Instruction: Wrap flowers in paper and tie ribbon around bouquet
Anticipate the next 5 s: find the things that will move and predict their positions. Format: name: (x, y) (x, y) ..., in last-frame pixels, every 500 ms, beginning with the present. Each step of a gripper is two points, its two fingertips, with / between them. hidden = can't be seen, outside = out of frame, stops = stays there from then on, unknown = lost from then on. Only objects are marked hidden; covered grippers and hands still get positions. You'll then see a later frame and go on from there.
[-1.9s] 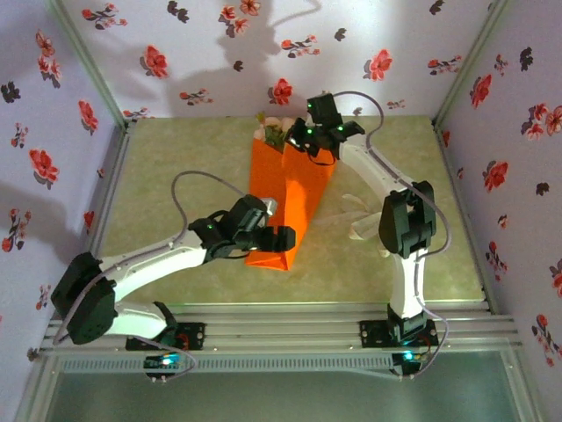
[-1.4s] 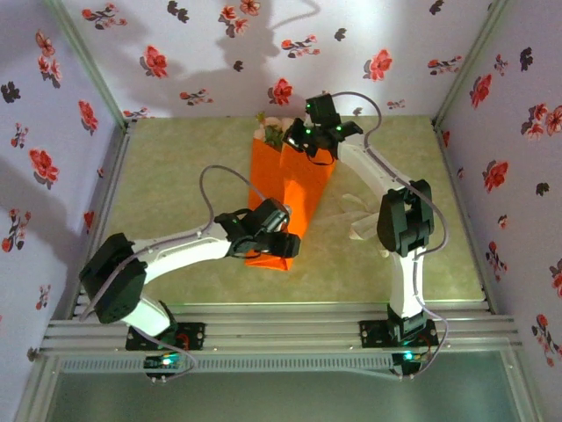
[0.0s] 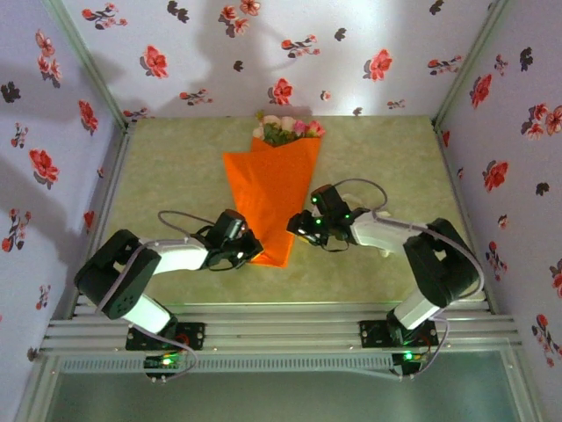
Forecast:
robot's right gripper: (290, 230)/(299, 235) (286, 230)/(296, 236) (284, 227)/(289, 230) (283, 219)/(287, 223) (290, 210)/(292, 213) (296, 194)/(297, 195) (298, 186)/(299, 188) (303, 172)/(304, 174) (302, 158)/(306, 164) (304, 148)/(308, 155) (303, 148)/(311, 162)

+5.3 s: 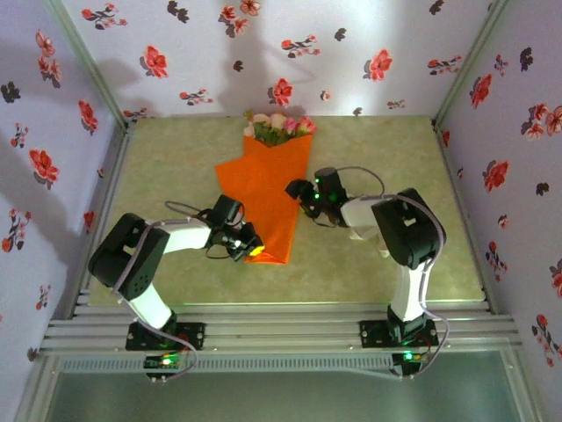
robot's left gripper: (261, 250)/(261, 250) (261, 250)/(261, 250) (262, 250)/(262, 250) (262, 250)/(262, 250) (262, 250)/(262, 250) (261, 249)/(261, 248) (233, 260)/(247, 247) (226, 252)/(236, 243) (231, 254)/(234, 251) (238, 253)/(243, 248) (255, 233)/(270, 218)
robot's right gripper: (287, 191)/(298, 203) (283, 225)/(286, 228) (279, 233)/(287, 240) (277, 245)/(285, 252) (278, 252)/(285, 258) (282, 255)/(286, 258) (349, 209)/(357, 218) (353, 195)/(362, 203) (338, 209)/(349, 217) (345, 216)/(347, 217) (333, 199)/(334, 199)

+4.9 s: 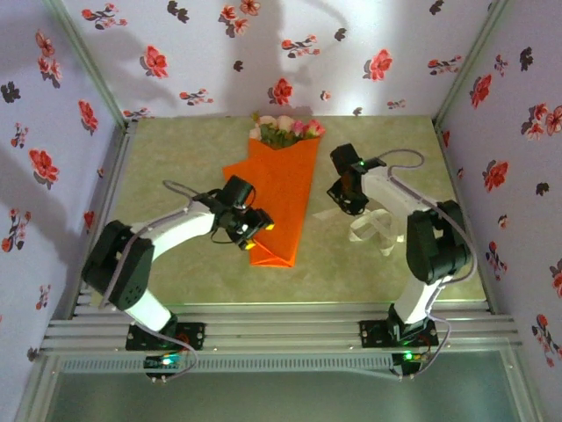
cream ribbon: (367, 222) (335, 220) (301, 221) (296, 224) (296, 225) (296, 225) (296, 224) (297, 221) (300, 213) (298, 212) (295, 211)
robot's left gripper: (256, 241)/(270, 228) (223, 214)/(235, 193) (163, 230)/(174, 204) (198, 237)/(212, 213) (265, 221)/(274, 200) (273, 221)/(278, 208) (275, 218)/(275, 218) (269, 210)/(269, 210) (247, 181)/(247, 181) (203, 171)/(203, 171) (194, 219)/(194, 219)
robot's right gripper: (342, 205)/(342, 206) (269, 192)/(269, 192) (187, 216)/(198, 218) (287, 186)/(299, 194) (349, 204)/(356, 216) (315, 217)/(322, 229) (318, 224)/(318, 224) (342, 213)/(342, 213) (378, 191)/(378, 192) (395, 162)/(395, 162) (384, 195)/(396, 209)

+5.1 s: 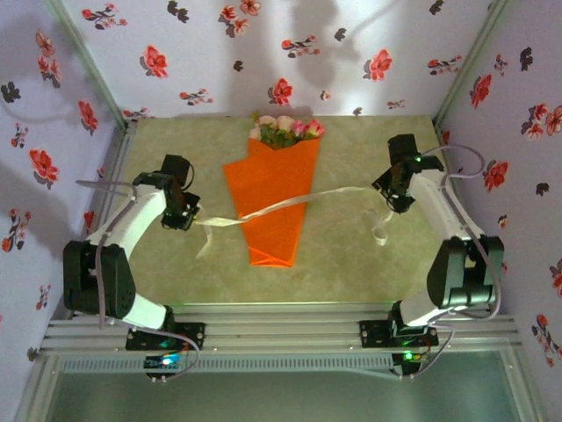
orange wrapping paper: (272, 196) (272, 196) (272, 196) (272, 196) (272, 196) (272, 196) (272, 196) (272, 196) (272, 194) (271, 193) (275, 185)
cream ribbon: (294, 211) (294, 211) (294, 212) (294, 216) (294, 218) (295, 223) (296, 235) (295, 246) stops
robot's left gripper: (190, 222)/(192, 218) (215, 231)/(222, 213) (232, 239)/(232, 223) (230, 233)/(230, 217) (229, 233)/(229, 211) (235, 227)/(234, 217) (231, 242)/(231, 242) (227, 265)/(227, 265) stops
robot's right gripper: (382, 191)/(395, 205) (335, 193)/(345, 207) (312, 193)/(316, 206) (315, 204)/(315, 205) (317, 211)/(317, 211) (317, 215)/(317, 216) (318, 242)/(318, 243) (306, 220)/(315, 231) (290, 224)/(299, 232) (287, 224)/(290, 227) (287, 207)/(288, 208)

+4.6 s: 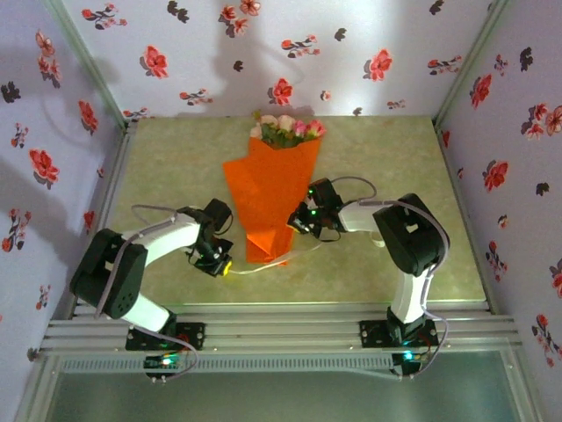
orange wrapping paper: (271, 193) (276, 183) (280, 178) (278, 193) (276, 207) stops
bunch of pink flowers: (283, 153) (291, 146) (296, 143) (293, 154) (290, 165) stops
cream ribbon: (297, 247) (296, 246) (294, 243) (287, 232) (280, 221) (283, 221) (286, 221) (291, 216) (293, 212) (291, 214) (284, 210)
robot's left gripper: (226, 270)/(226, 270) (227, 268)/(227, 268) (229, 256)/(229, 256) (229, 225)/(229, 225) (224, 196)/(225, 192) (207, 215)/(213, 195) (196, 218)/(202, 197) (195, 219)/(203, 199) (187, 216)/(199, 200) (197, 209)/(202, 204) (180, 164)/(180, 164)
robot's right gripper: (288, 225)/(289, 225) (290, 202)/(290, 202) (293, 198)/(293, 199) (291, 205)/(291, 205) (288, 232)/(291, 236) (327, 207)/(336, 220) (338, 216)/(340, 221) (358, 189)/(359, 190) (368, 176)/(368, 177) (368, 186)/(368, 187) (369, 193)/(369, 194)

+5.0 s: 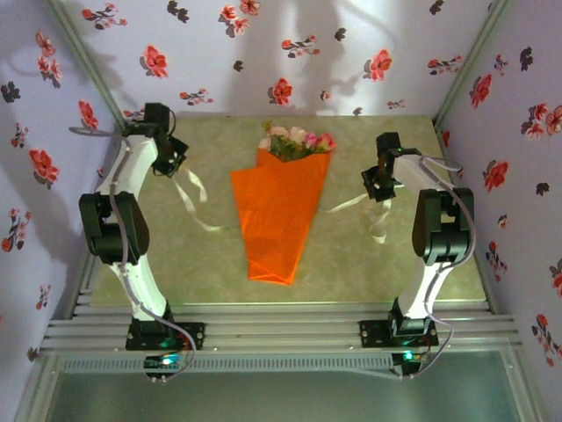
cream ribbon: (284, 210) (282, 205) (290, 203) (308, 205) (315, 207) (315, 207) (316, 207) (313, 204) (309, 200) (305, 195) (304, 194)
robot's left gripper: (180, 165)/(180, 165) (169, 116)/(169, 116) (187, 129)/(187, 129) (313, 155)/(313, 155) (320, 179)/(334, 163) (272, 187)/(284, 169) (259, 194)/(271, 178) (247, 202)/(257, 185) (246, 199)/(254, 182) (245, 196)/(252, 183) (248, 194)/(250, 190)
robot's right gripper: (369, 193)/(369, 194) (367, 197)/(368, 198) (362, 195)/(362, 195) (355, 200)/(355, 201) (356, 214)/(356, 214) (361, 218)/(363, 220) (392, 221)/(399, 235) (385, 240)/(386, 241) (375, 216)/(375, 216) (299, 152)/(300, 153) (275, 129)/(275, 129)

